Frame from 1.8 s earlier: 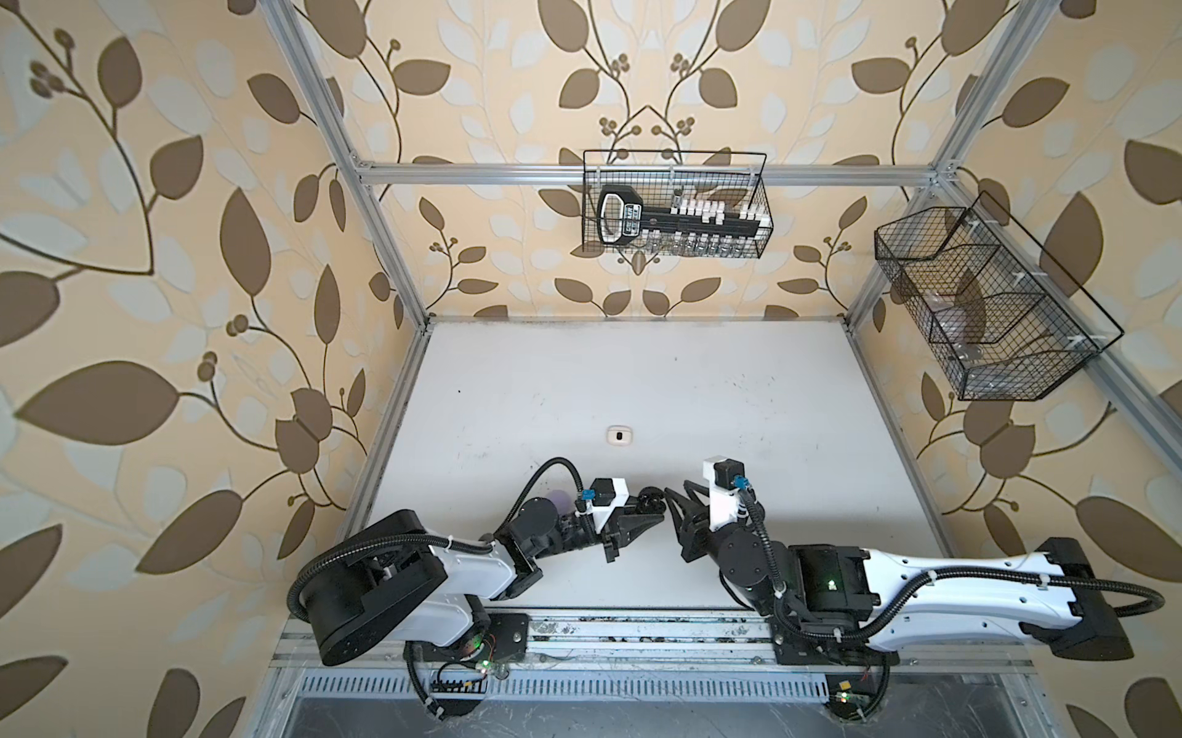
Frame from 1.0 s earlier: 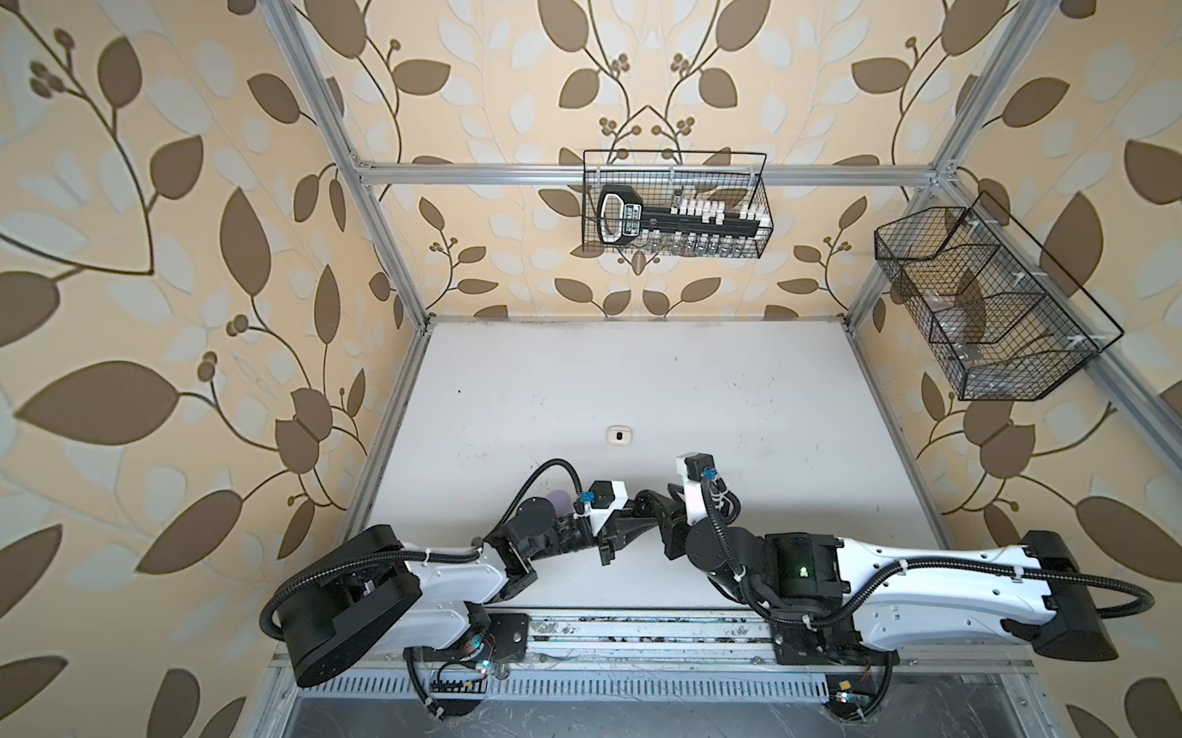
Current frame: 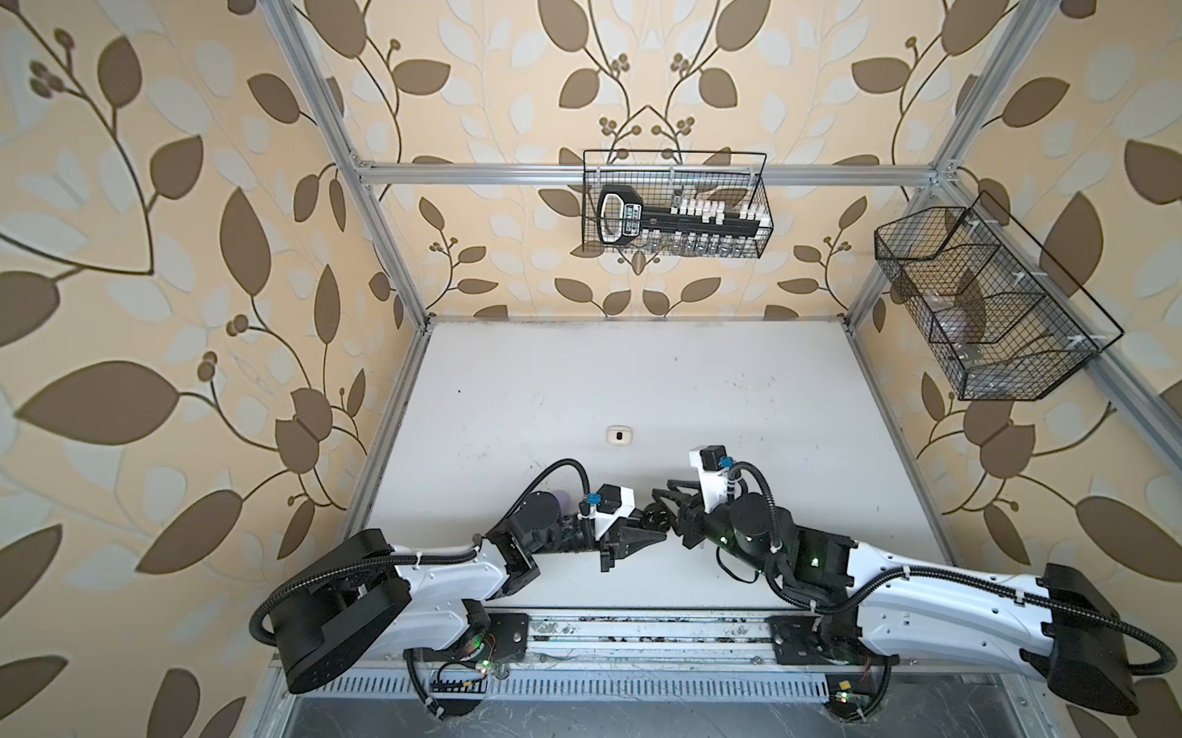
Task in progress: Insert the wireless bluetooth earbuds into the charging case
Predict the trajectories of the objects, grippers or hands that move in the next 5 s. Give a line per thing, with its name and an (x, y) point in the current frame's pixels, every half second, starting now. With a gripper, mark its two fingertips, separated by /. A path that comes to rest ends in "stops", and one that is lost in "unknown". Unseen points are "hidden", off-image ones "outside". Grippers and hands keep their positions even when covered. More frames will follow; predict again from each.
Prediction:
black round charging case: (656, 517) (657, 530) (655, 535) (647, 520) (640, 498) (644, 493) (658, 489) stops
robot's left gripper: (664, 524)/(665, 536) (665, 534)/(666, 546) (663, 543)/(663, 554) (655, 522)/(658, 533) (635, 502)/(641, 506) (647, 504)/(655, 504) (665, 498)/(671, 496) (662, 491)/(679, 485) (643, 484)/(677, 473) (577, 464)/(622, 454) (493, 475)/(544, 463)
robot's right gripper: (653, 493)/(666, 486) (657, 513)/(669, 500) (651, 537)/(661, 519) (672, 514)/(684, 501) (686, 506)/(701, 499) (688, 503)/(703, 497) (694, 502)/(710, 497) (696, 502)/(712, 497) (698, 502)/(714, 497) (698, 498)/(718, 492) (665, 504)/(689, 487)

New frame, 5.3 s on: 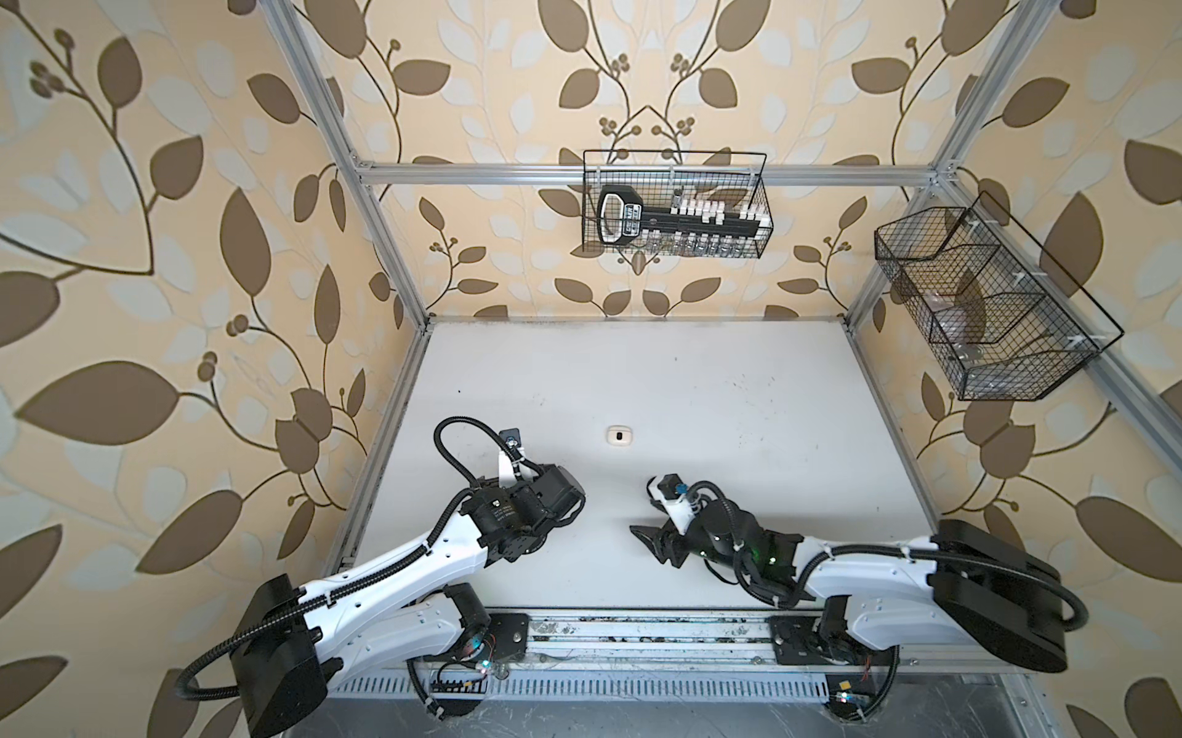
purple charging case: hidden (556, 502) (556, 502) (554, 509) (551, 517) (550, 515) (550, 515) (550, 515) (583, 515) (615, 515) (637, 511)
robot's left gripper: (486, 479)/(537, 469) (453, 494)/(502, 471) (457, 494)/(506, 472) (457, 493)/(506, 471) (457, 493)/(506, 471) (457, 493)/(506, 471) (458, 493)/(507, 471) (458, 493)/(507, 471) (470, 491)/(518, 472) (563, 483)/(595, 483) (593, 498)/(616, 504)
robot's right gripper: (631, 529)/(650, 504) (563, 528)/(584, 495) (537, 519)/(558, 487) (541, 535)/(559, 503) (546, 543)/(564, 512) (546, 528)/(566, 497) (539, 525)/(557, 498) (541, 527)/(557, 501) (560, 530)/(572, 510) (605, 521)/(618, 501) (630, 524)/(643, 501)

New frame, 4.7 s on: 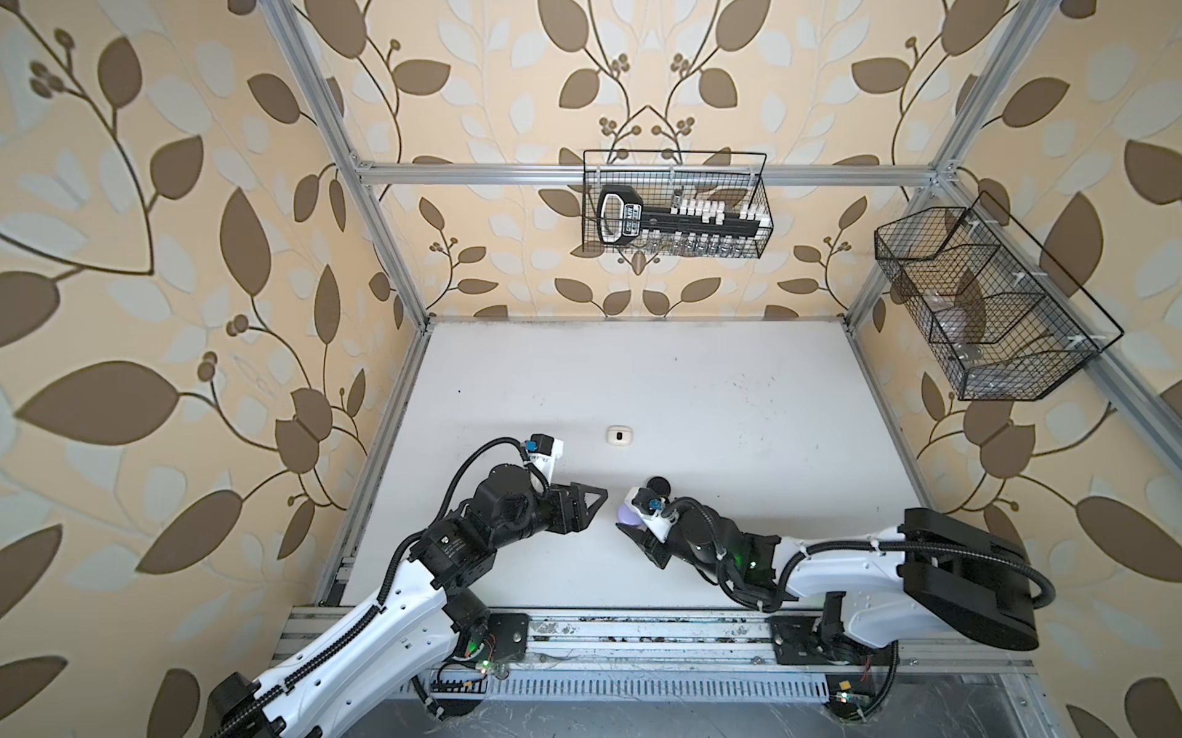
robot's left gripper: (578, 490)/(605, 493) (606, 506)/(627, 516) (617, 514)/(635, 524) (625, 516)/(641, 524) (624, 519)/(637, 527) (624, 523)/(635, 529) (626, 526)/(634, 531) (627, 526)/(634, 530) (619, 499)/(626, 504) (631, 513)/(636, 521) (637, 525)/(641, 533)
robot's right gripper: (619, 524)/(632, 502) (631, 521)/(644, 497) (635, 523)/(648, 498) (630, 530)/(641, 505) (626, 534)/(636, 507) (623, 539)/(631, 512) (618, 537)/(626, 509) (618, 541)/(627, 507) (651, 542)/(670, 494) (652, 534)/(671, 500) (647, 531)/(662, 503)

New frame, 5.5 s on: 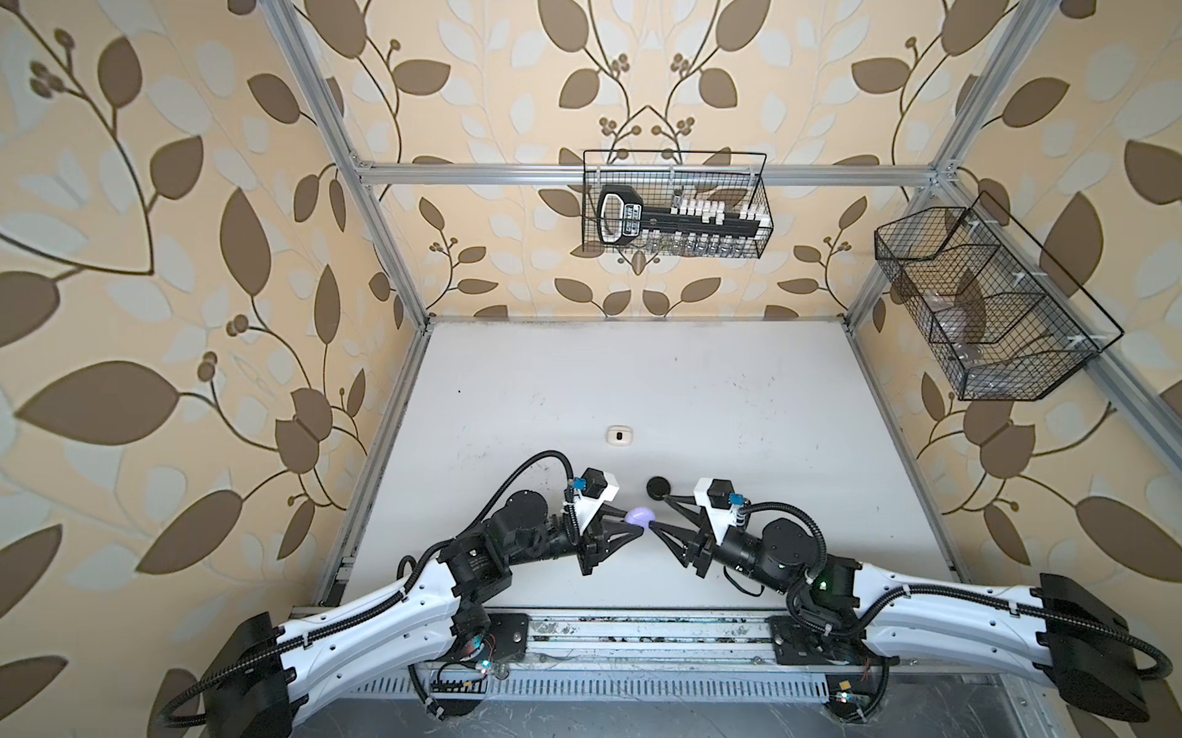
purple charging case: (639, 518) (636, 511) (631, 501) (622, 476) (612, 452) (597, 437) (583, 438) (577, 440) stops
robot's left gripper: (638, 522)/(642, 531) (644, 537)/(647, 547) (626, 496)/(631, 504) (629, 450)/(636, 455) (607, 447)/(615, 451) (597, 446)/(605, 450) (592, 447)/(600, 451) (585, 449)/(593, 453) (567, 448)/(575, 452) (578, 451)/(586, 455) (579, 451)/(587, 455)
robot's right gripper: (651, 523)/(665, 500) (658, 507)/(675, 490) (688, 489)/(708, 483) (742, 486)/(775, 497) (747, 500)/(778, 512) (745, 525)/(777, 536) (732, 540)/(763, 548) (723, 541)/(754, 549) (740, 539)/(767, 545) (758, 563)/(761, 563) (751, 567)/(753, 567)

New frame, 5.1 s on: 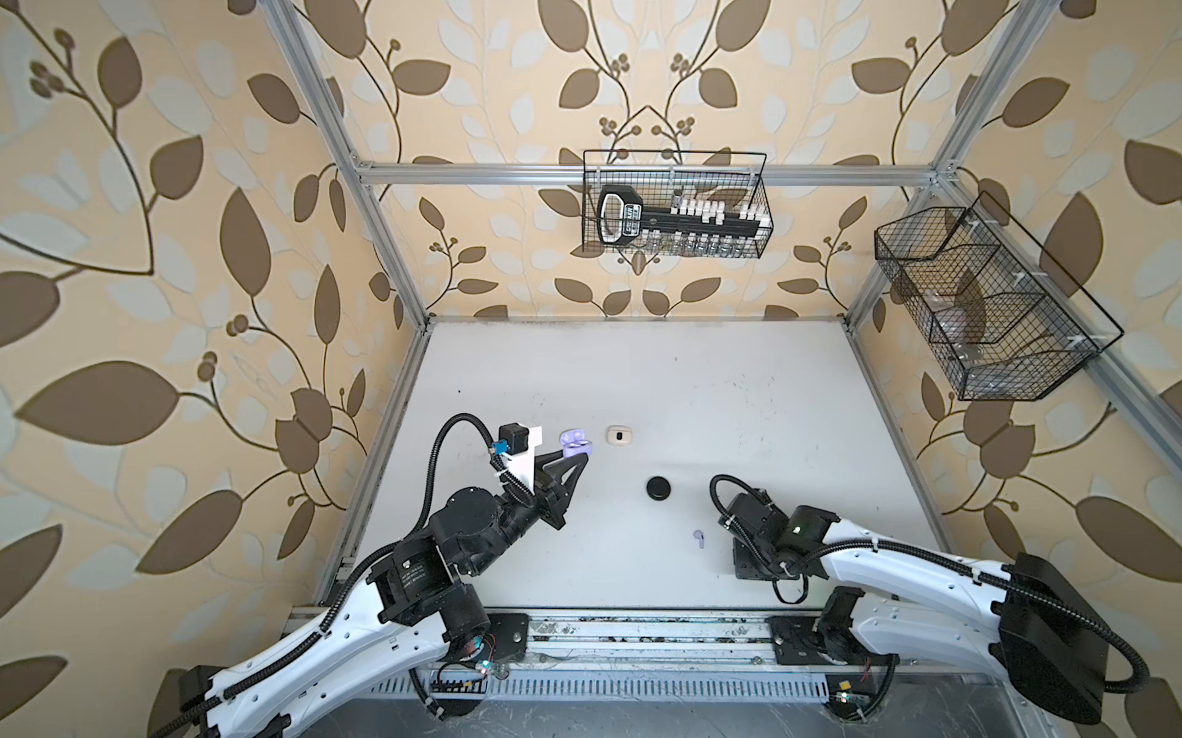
purple charging case: (574, 443) (573, 445) (571, 446) (567, 448) (561, 448) (611, 489) (621, 501) (631, 514) (639, 524) stops
robot's left gripper: (578, 452)/(586, 456) (575, 453)/(584, 458) (574, 457)/(582, 461) (571, 457)/(579, 462) (565, 458)/(573, 462) (611, 496)/(616, 505) (636, 526)/(639, 537) stops
robot's right gripper: (749, 565)/(751, 565) (733, 539)/(748, 540) (734, 519)/(753, 521) (747, 534)/(759, 535) (745, 549)/(756, 549) (728, 532)/(753, 533) (725, 538)/(743, 540) (726, 537)/(739, 538) stops

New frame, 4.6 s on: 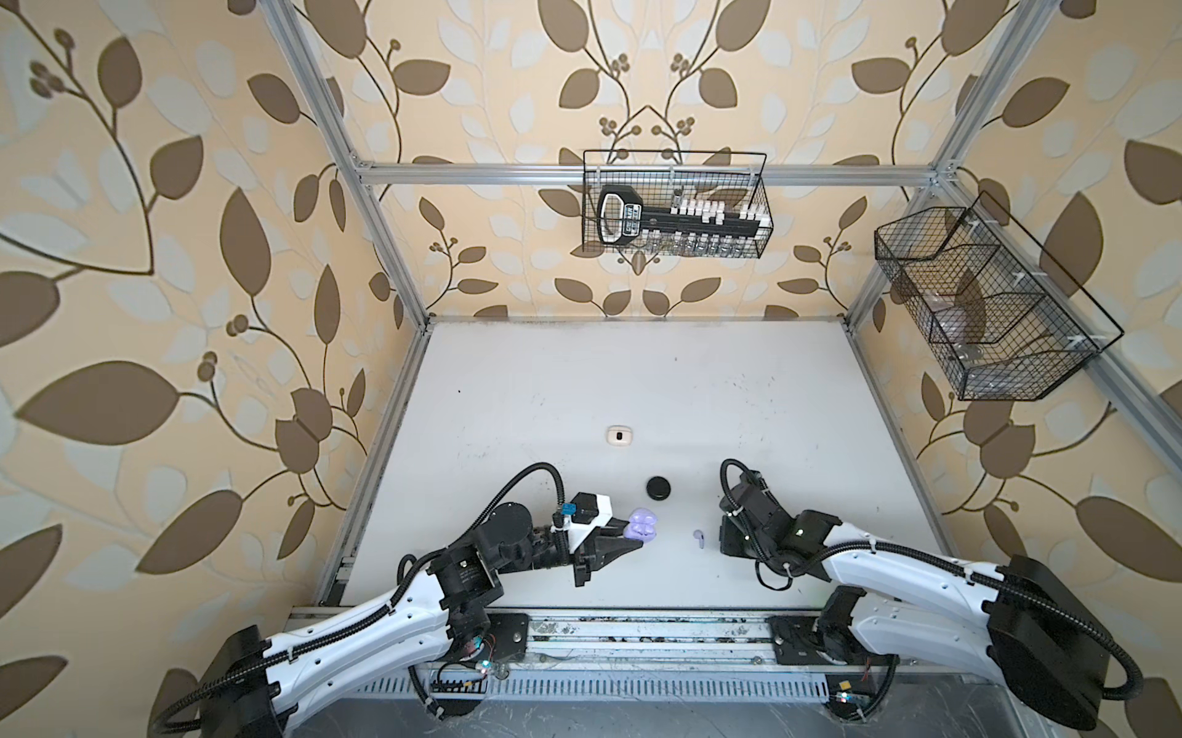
purple charging case: (641, 526) (645, 526) (651, 522) (658, 519) (654, 512) (648, 504) (642, 499) (639, 500) stops
robot's left gripper: (639, 530)/(641, 542) (642, 530)/(644, 542) (648, 529)/(651, 540) (656, 525)/(659, 535) (656, 516)/(659, 526) (651, 510)/(655, 520) (640, 503)/(645, 513) (638, 507)/(643, 517) stops
robot's right gripper: (722, 535)/(732, 537) (725, 538)/(733, 539) (727, 537)/(734, 539) (715, 502)/(719, 505) (722, 504)/(728, 508) (732, 509)/(750, 512) (757, 552)/(762, 552) (754, 558)/(760, 557) (737, 533)/(747, 532) (724, 507)/(743, 505) (721, 502)/(733, 501)

